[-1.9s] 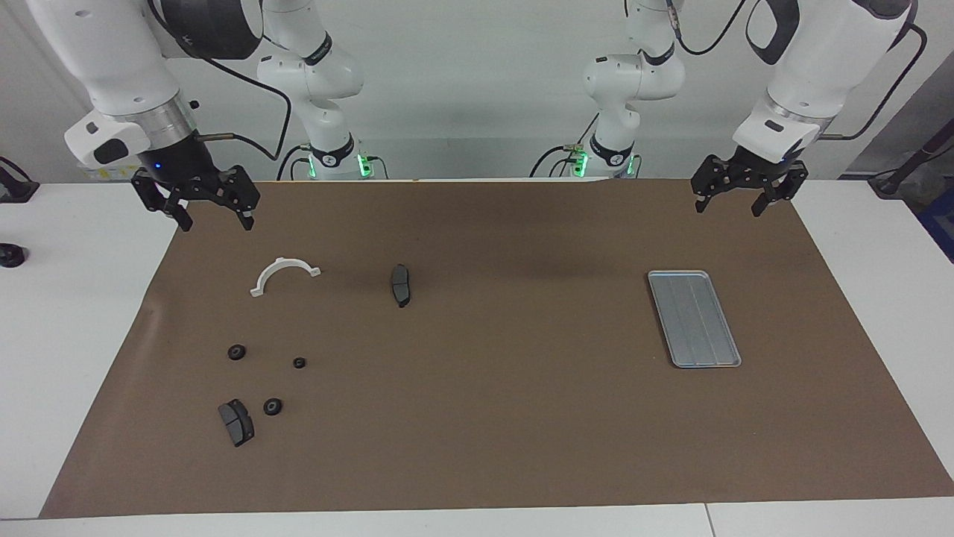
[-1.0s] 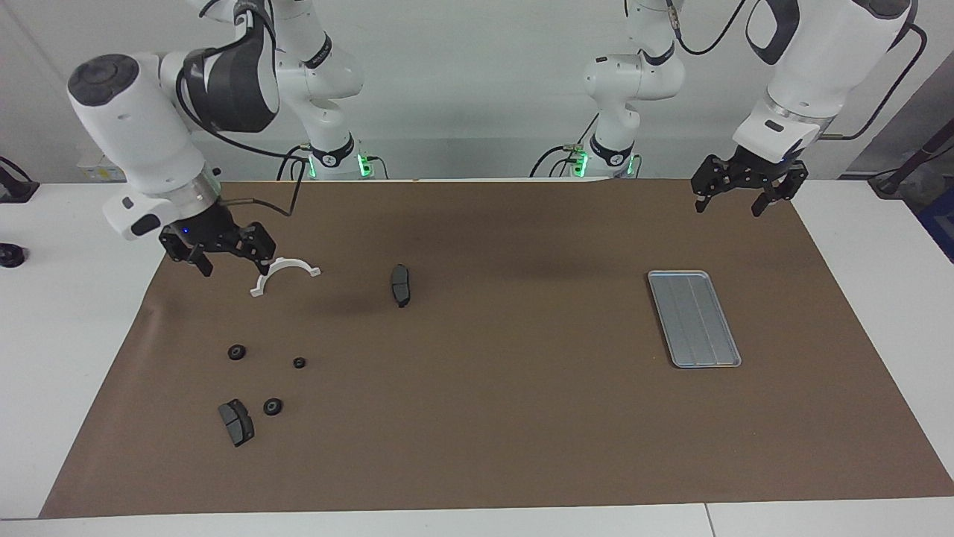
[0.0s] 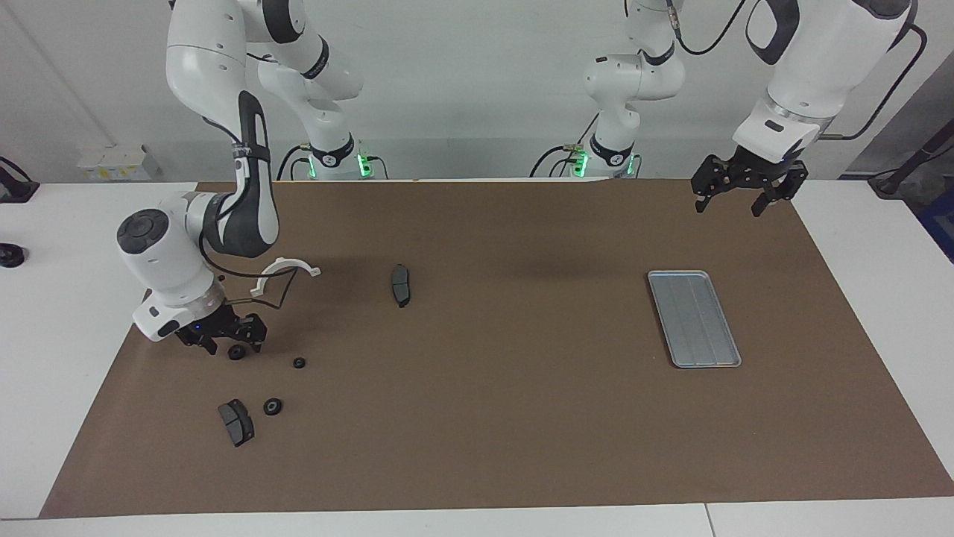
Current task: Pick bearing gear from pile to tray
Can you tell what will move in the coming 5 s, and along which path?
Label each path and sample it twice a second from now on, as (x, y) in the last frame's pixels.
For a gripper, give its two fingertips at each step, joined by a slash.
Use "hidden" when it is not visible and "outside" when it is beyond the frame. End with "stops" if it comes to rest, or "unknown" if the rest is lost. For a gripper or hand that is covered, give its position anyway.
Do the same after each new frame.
black bearing gear: (237, 352) (237, 352) (237, 352) (237, 351) (270, 346) (354, 332) (452, 316) (513, 321) (537, 330) stops
robot's left gripper: (704, 208)/(756, 210) (704, 208)/(756, 210) (704, 208)/(756, 210) (704, 208)/(756, 210) (704, 208)/(756, 210) (704, 208)/(756, 210) (704, 208)/(756, 210) (704, 207)/(756, 210) (696, 242)/(746, 242) (598, 303)/(637, 292) (542, 335)/(574, 315)
robot's right gripper: (215, 351)/(257, 349) (215, 359)/(254, 357) (225, 358)/(251, 358) (230, 353)/(247, 352) (248, 350)/(265, 348) (353, 339)/(371, 336) (448, 321)/(465, 315) (518, 321)/(533, 315) (509, 328)/(548, 317) (382, 372)/(427, 365) (284, 387)/(322, 384)

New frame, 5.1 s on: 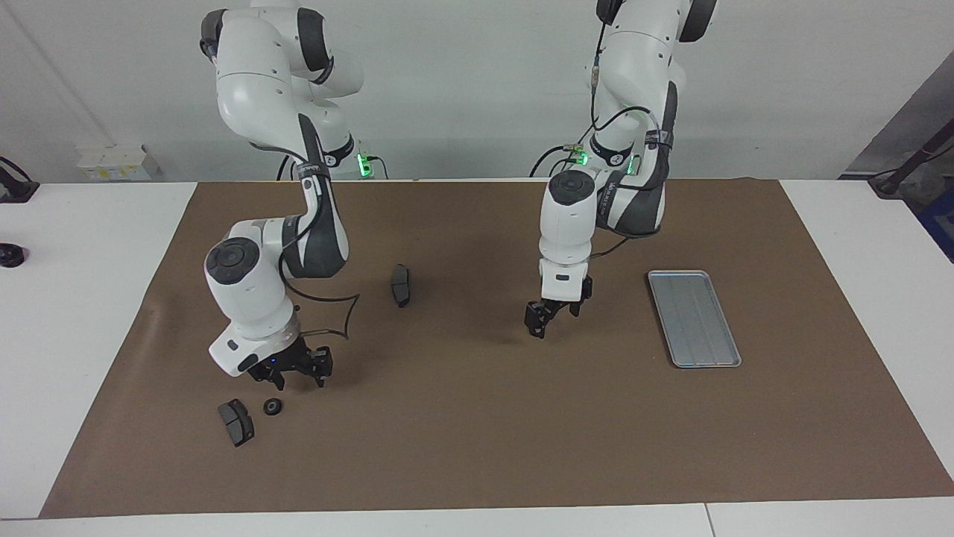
black bearing gear: (537, 330) (537, 330) (537, 330) (534, 331) (607, 318) (684, 309) (684, 301) (676, 299) stops
small black bearing gear: hidden (300, 362) (300, 362) (298, 362) (326, 355) (432, 330) (516, 316) (549, 323) (552, 333) stops
robot's left gripper: (542, 338)/(573, 317) (527, 341)/(552, 324) (528, 342)/(549, 328) (533, 339)/(545, 331) (600, 328)/(612, 321) (696, 311)/(710, 306) (683, 309)/(696, 305) (677, 303)/(692, 298) (666, 305)/(701, 294) (598, 319)/(631, 304) (541, 354)/(573, 334)
robot's right gripper: (283, 386)/(320, 383) (283, 371)/(311, 370) (284, 362)/(306, 362) (292, 360)/(305, 360) (311, 356)/(321, 355) (426, 330)/(436, 328) (520, 310)/(530, 305) (543, 315)/(566, 307) (475, 337)/(519, 330) (314, 379)/(363, 373) (249, 391)/(292, 389)

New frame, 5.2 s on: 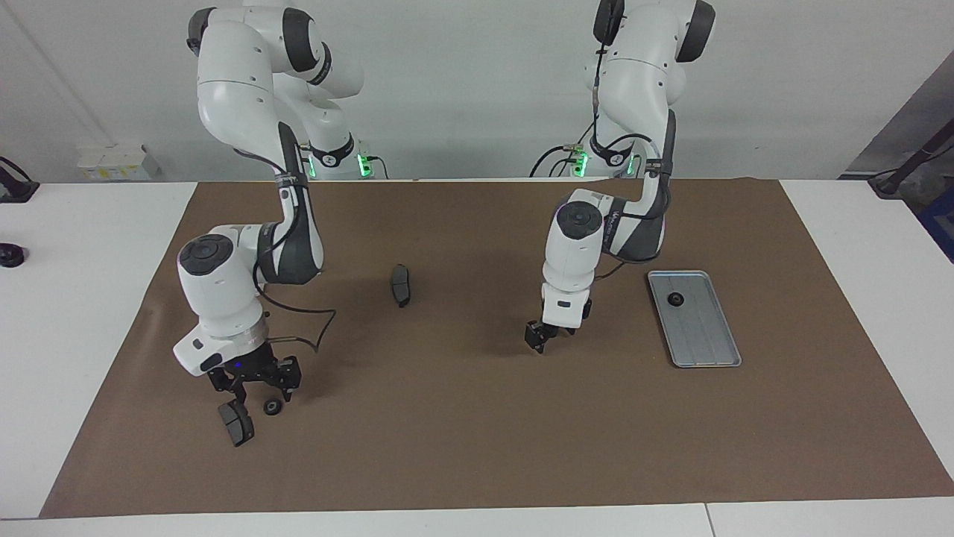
small black bearing gear: (552, 333) (552, 333) (547, 334) (574, 330) (646, 323) (717, 329) (703, 332) stops
black bearing gear: (273, 406) (273, 406) (273, 406) (277, 407) (305, 401) (423, 370) (519, 338) (547, 339) stops
robot's left gripper: (540, 352)/(570, 334) (543, 347)/(564, 334) (543, 342)/(558, 333) (550, 338)/(558, 334) (657, 325)/(665, 320) (718, 332)/(726, 329) (699, 334)/(717, 330) (693, 317)/(732, 308) (598, 327)/(632, 312) (534, 343)/(566, 324) (543, 353)/(569, 338)
robot's right gripper: (244, 400)/(286, 398) (249, 408)/(288, 407) (254, 406)/(284, 408) (261, 406)/(280, 407) (288, 403)/(304, 403) (416, 374)/(433, 369) (533, 332)/(548, 325) (545, 317)/(581, 307) (452, 284)/(503, 275) (283, 243)/(339, 241) (255, 225)/(308, 226)

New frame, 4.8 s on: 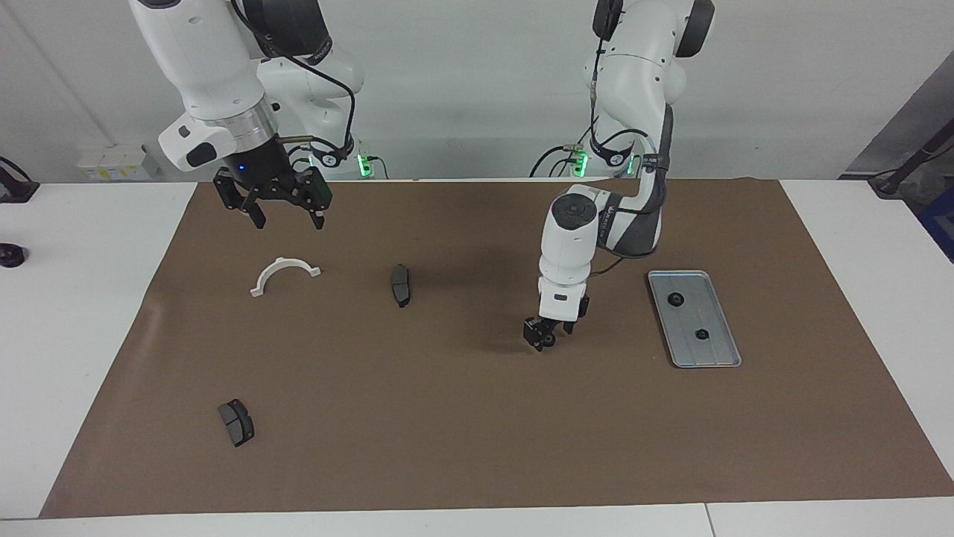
black bearing gear: (547, 339) (547, 339) (547, 339) (546, 340) (546, 339) (638, 313) (694, 297) stops
robot's left gripper: (539, 350)/(567, 333) (543, 354)/(567, 340) (542, 354)/(562, 343) (541, 352)/(558, 343) (546, 347)/(558, 340) (640, 323)/(652, 315) (709, 296)/(724, 293) (695, 297)/(711, 295) (696, 292)/(736, 289) (676, 275)/(722, 279) (699, 232)/(749, 236)
robot's right gripper: (264, 224)/(318, 225) (251, 227)/(305, 228) (246, 228)/(299, 230) (248, 225)/(302, 228) (241, 226)/(295, 228) (212, 228)/(267, 227) stops

